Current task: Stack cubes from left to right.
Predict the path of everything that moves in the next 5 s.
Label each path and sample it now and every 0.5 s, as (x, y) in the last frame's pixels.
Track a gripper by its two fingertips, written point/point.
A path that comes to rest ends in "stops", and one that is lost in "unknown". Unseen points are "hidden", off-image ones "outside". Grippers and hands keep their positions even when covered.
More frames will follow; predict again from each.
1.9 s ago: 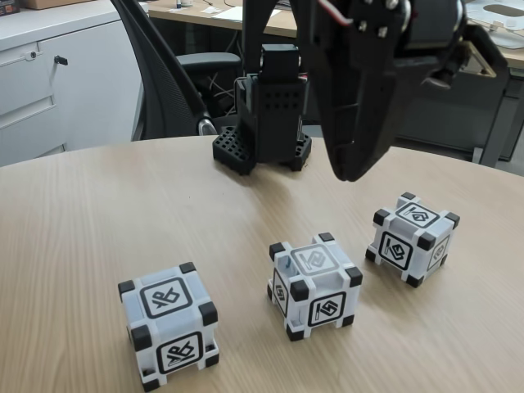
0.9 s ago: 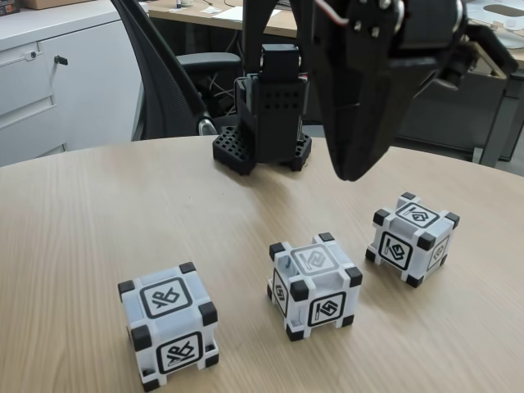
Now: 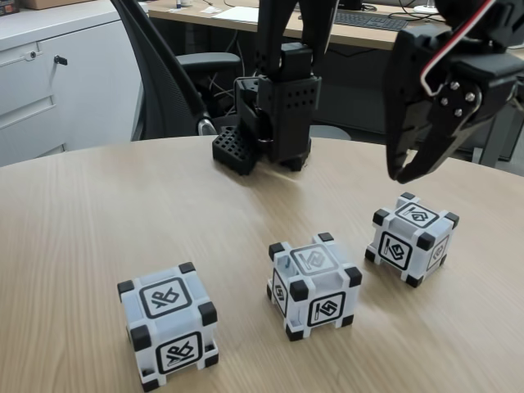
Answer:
white cube with diamond symbol: (413, 239) (413, 239) (413, 239) (412, 239) (412, 238) (411, 237) (408, 236) (406, 233) (414, 206) (430, 154) (327, 153)
gripper: (401, 183)/(401, 183) (396, 187)/(450, 222) (395, 184)/(473, 236) (368, 187)/(433, 243) (359, 206)/(415, 265) (366, 218)/(419, 273) (366, 223)/(409, 269) (376, 227)/(407, 258) (398, 208)/(437, 237) (412, 151)/(461, 166) (296, 165)/(324, 186)

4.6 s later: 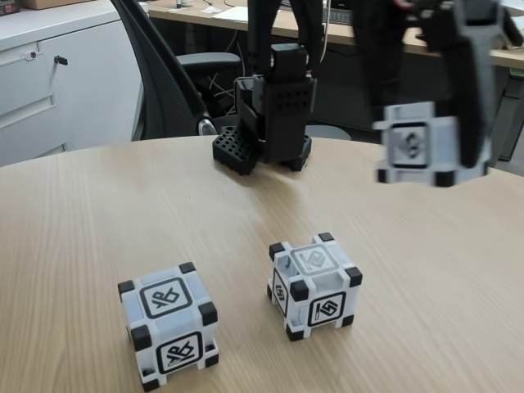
white cube with diamond symbol: (433, 144) (302, 152) (204, 152) (155, 162) (126, 186) (123, 206) (136, 223) (151, 252) (175, 272) (171, 273) (179, 266)
gripper: (395, 155)/(441, 171) (273, 165)/(295, 187) (176, 154)/(167, 176) (166, 169)/(153, 196) (131, 186)/(110, 214) (139, 205)/(102, 235) (147, 220)/(119, 256) (153, 240)/(133, 282) (173, 261)/(157, 305) (176, 262)/(155, 305) (186, 259)/(167, 302)

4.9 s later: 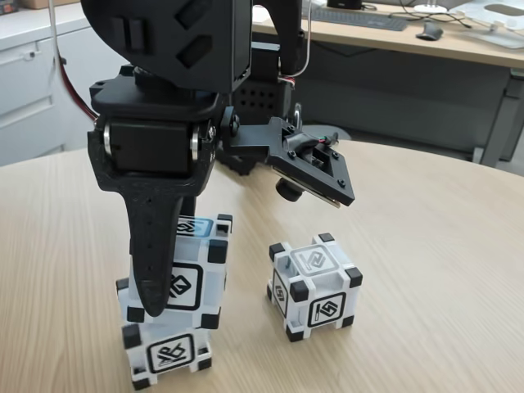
white cube with diamond symbol: (178, 269) (181, 251) (184, 233) (187, 215) (165, 211) (152, 216) (147, 228) (127, 250) (110, 263) stops
white cube with crossed symbol: (164, 326) (158, 323) (153, 319) (147, 316) stops
gripper: (186, 260)/(167, 303) (183, 252)/(163, 293) (187, 237)/(167, 276) (190, 209)/(172, 246) (169, 204)/(150, 240) (162, 203)/(144, 239) (144, 226)/(124, 263) (147, 232)/(126, 273) (146, 229)/(118, 298) (217, 229)/(226, 300) (288, 218)/(326, 286)

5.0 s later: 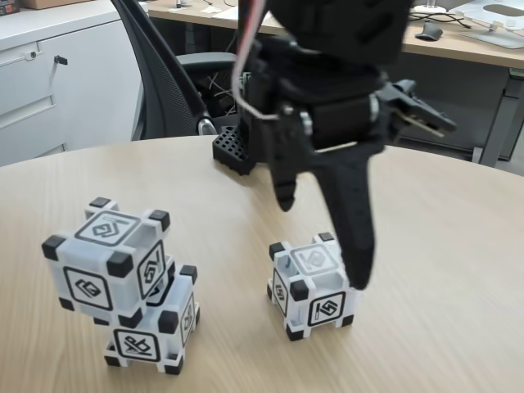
white cube with S-shaped symbol: (314, 286) (314, 286) (314, 286) (314, 286) (314, 285) (309, 282) (308, 281) (318, 238) (326, 154) (232, 116) (156, 130)
gripper: (288, 218)/(326, 286) (298, 224)/(340, 292) (296, 235)/(333, 305) (305, 243)/(343, 312) (303, 252)/(337, 318) (302, 253)/(329, 306) (305, 260)/(325, 299) (315, 240)/(339, 278) (324, 152)/(347, 172) (255, 132)/(262, 146) (173, 122)/(163, 136)

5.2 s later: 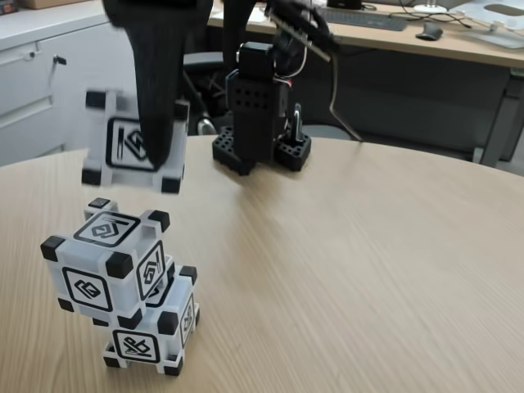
white cube with diamond symbol: (110, 263) (110, 263) (110, 263) (110, 263) (110, 263) (110, 263) (110, 261) (111, 260) (111, 260) (114, 257) (125, 248)
white cube with crossed symbol: (148, 317) (148, 317) (148, 317) (148, 317) (148, 317) (148, 317) (148, 317) (148, 317) (148, 317) (150, 315) (158, 307)
white cube with S-shaped symbol: (136, 142) (127, 141) (119, 143) (116, 155) (111, 147) (114, 150) (124, 163) (134, 176) (142, 186) (145, 181) (153, 164)
gripper: (172, 145)/(161, 166) (160, 135)/(147, 151) (161, 149)/(144, 170) (158, 157)/(139, 180) (156, 155)/(139, 178) (155, 155)/(140, 178) (156, 163)/(142, 188) (156, 164)/(139, 196) (156, 162)/(135, 207) (162, 161)/(139, 216) (205, 183)/(205, 254)

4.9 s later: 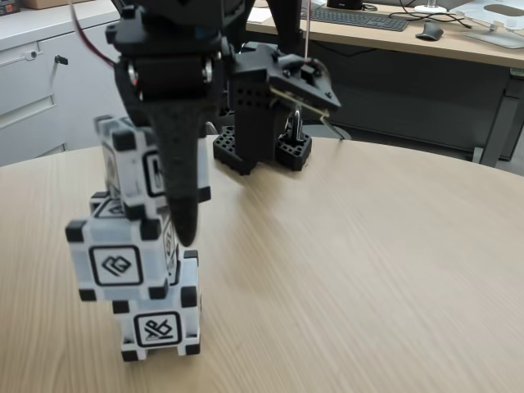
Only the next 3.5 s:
white cube with diamond symbol: (124, 246) (127, 255) (130, 264) stops
white cube with S-shaped symbol: (153, 163) (152, 169) (150, 175) stops
gripper: (193, 180)/(185, 251) (215, 184)/(221, 257) (213, 181)/(210, 253) (257, 187)/(264, 233) (291, 174)/(291, 174) (291, 165)/(291, 165) stops

